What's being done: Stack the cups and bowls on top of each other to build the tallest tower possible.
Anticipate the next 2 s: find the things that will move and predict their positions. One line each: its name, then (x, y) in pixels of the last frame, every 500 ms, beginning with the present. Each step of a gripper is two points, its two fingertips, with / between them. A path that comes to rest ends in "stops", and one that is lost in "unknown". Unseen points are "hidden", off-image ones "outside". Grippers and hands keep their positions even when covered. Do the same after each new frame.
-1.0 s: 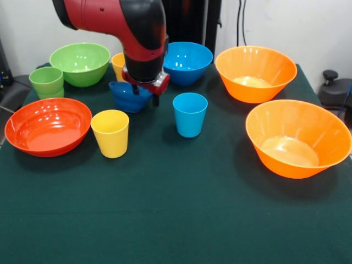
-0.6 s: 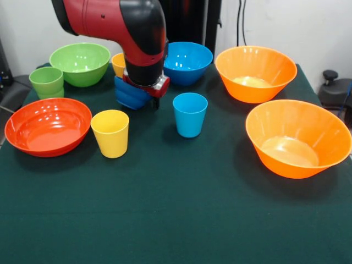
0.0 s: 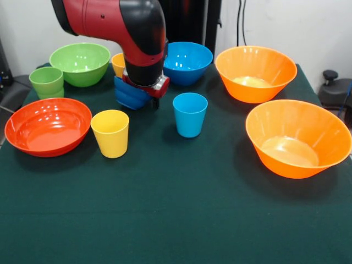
robot gripper: (136, 97)/(156, 109) (137, 98)/(155, 109) (140, 100)/(149, 105) (142, 101)/(149, 105) (143, 101)/(151, 106)

